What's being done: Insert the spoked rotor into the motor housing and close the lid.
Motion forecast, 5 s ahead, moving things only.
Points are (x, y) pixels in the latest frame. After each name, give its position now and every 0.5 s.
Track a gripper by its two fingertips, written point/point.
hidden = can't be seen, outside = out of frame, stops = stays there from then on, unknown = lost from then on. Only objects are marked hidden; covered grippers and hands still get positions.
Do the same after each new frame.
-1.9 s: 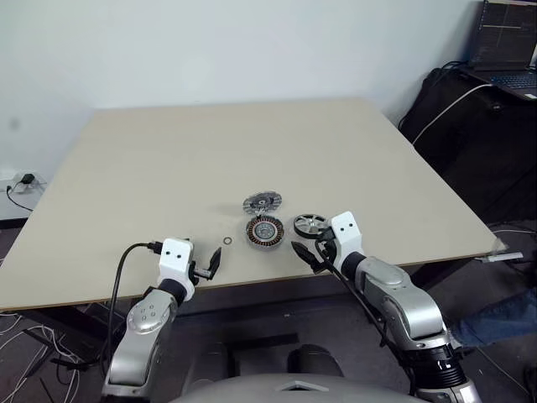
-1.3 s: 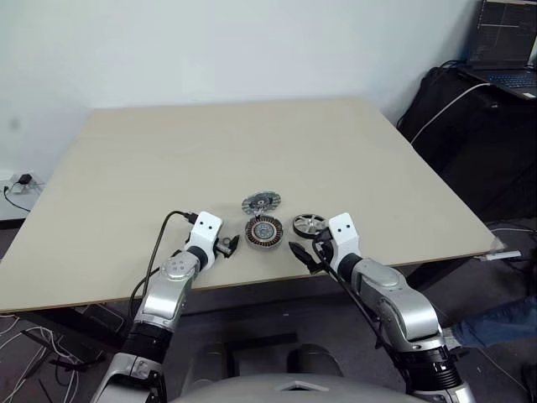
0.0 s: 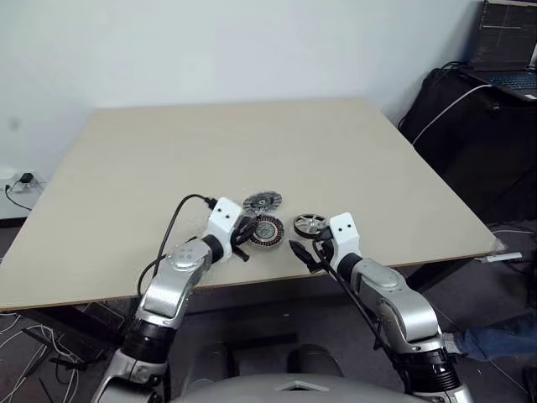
small metal ring: (257, 221) hidden hidden (263, 230) (263, 230) hidden hidden hidden (263, 230) stops
left gripper: (253, 218)/(258, 222) (265, 224)/(268, 228) (264, 227)/(269, 230) (252, 220)/(258, 222) (221, 249)/(226, 249) (223, 247)/(228, 249) (225, 248)/(230, 250) stops
right gripper: (289, 240)/(318, 228) (286, 241)/(315, 230) (287, 241)/(316, 230) (284, 240)/(314, 229) (275, 225)/(283, 218) (260, 223)/(264, 220) (269, 225)/(274, 222) (288, 222)/(293, 217) (306, 219)/(312, 213) (320, 222)/(326, 213) (314, 222)/(319, 214)

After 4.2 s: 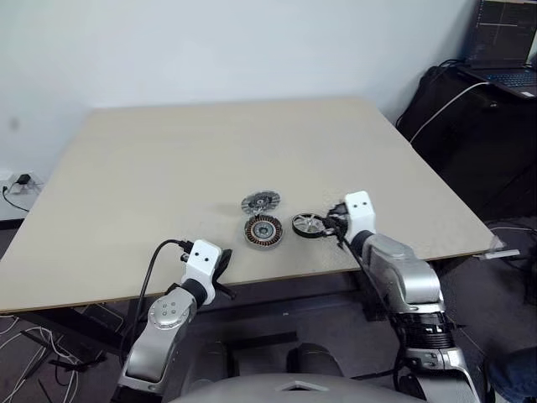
spoked rotor: (308, 225) (308, 225) (308, 225) (308, 225) (308, 226) (309, 228) (280, 224) (269, 224) (264, 225) stops
right gripper: (323, 222)/(331, 212) (317, 222)/(323, 214) (312, 222)/(316, 215) (309, 223)/(310, 217) (314, 228)/(315, 221) (320, 233)/(319, 226) (292, 231)/(291, 224) (279, 230)/(277, 222) (274, 230)/(272, 222) (271, 231)/(269, 222) (275, 230)/(274, 218)

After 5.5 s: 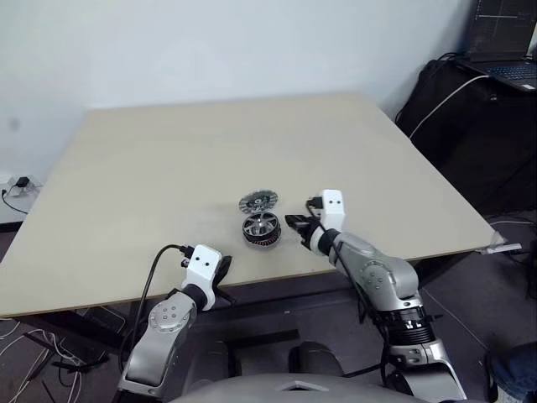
spoked rotor: (261, 226) (262, 225) (262, 226) (262, 229) (262, 229) (261, 229) (261, 229) (262, 229) (263, 229) (264, 229) (269, 234)
gray motor lid: (259, 201) (259, 201) (259, 201) (259, 201) (259, 201) (259, 201) (259, 201) (260, 201) (261, 201) (265, 203) (278, 207)
right gripper: (285, 220)/(285, 216) (271, 223)/(272, 218) (267, 225)/(267, 220) (267, 228)/(269, 223) (260, 225)/(263, 221) (257, 228)/(260, 224) (259, 234)/(261, 229) (264, 239)/(264, 233) (269, 242)/(268, 236) (275, 240)/(274, 234) (276, 241)/(276, 235)

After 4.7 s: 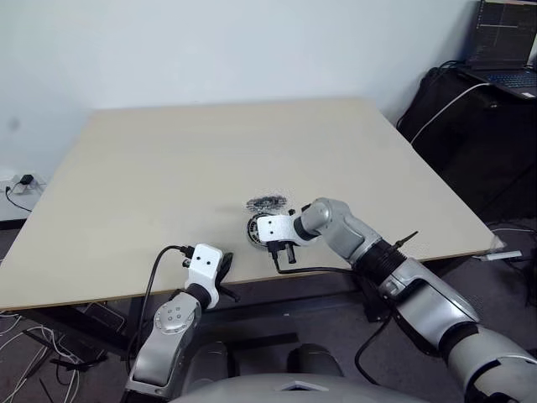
spoked rotor: (265, 229) (272, 238) (282, 230) (273, 233) hidden (269, 237) (267, 237) (269, 237) hidden hidden hidden
round motor housing: (265, 232) (272, 241) (282, 233) (272, 237) stops
gray motor lid: (267, 203) (286, 210) (306, 212) (297, 214) hidden (286, 219) (283, 219) (281, 222) (272, 232) (270, 235) (268, 235)
right gripper: (278, 239)/(277, 233) (274, 242)/(275, 236) (271, 233)/(272, 228) (249, 237)/(250, 233) (238, 220)/(240, 217) (316, 181)/(321, 176) (313, 220)/(316, 213) (281, 222)/(283, 213) (260, 234)/(264, 226) (262, 227)/(268, 219) (266, 233)/(281, 210)

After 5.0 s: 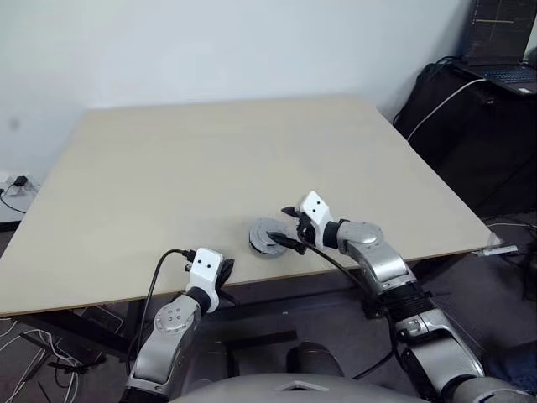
right gripper: (266, 233)/(281, 210) (262, 243)/(273, 217) (258, 244)/(268, 220) (264, 238)/(269, 224) (261, 233)/(266, 224) (259, 240)/(271, 217) (261, 243)/(272, 219) (259, 242)/(268, 221) stops

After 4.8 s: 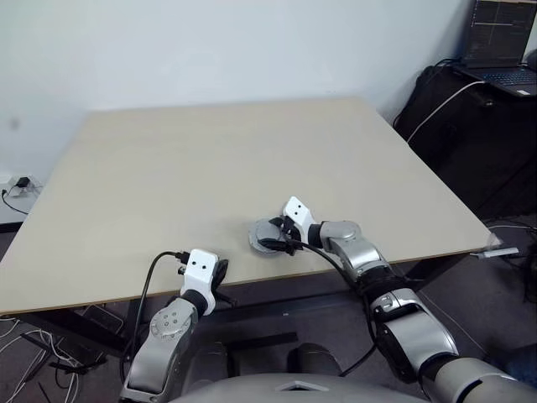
left gripper: (223, 259)/(228, 260) (224, 257)/(229, 259) (224, 257)/(229, 259) (223, 257)/(228, 258) (223, 257)/(228, 258) (223, 235)/(228, 237) (241, 230)/(244, 233) (254, 238)/(257, 242) (256, 236)/(259, 240) stops
right gripper: (257, 241)/(268, 221) (257, 241)/(267, 220) (259, 242)/(268, 221) (260, 243)/(268, 221) (260, 243)/(268, 222) (260, 243)/(268, 222) (259, 243)/(268, 222) (259, 243)/(268, 222) (260, 243)/(270, 222) (262, 246)/(274, 222) (278, 241)/(293, 220)

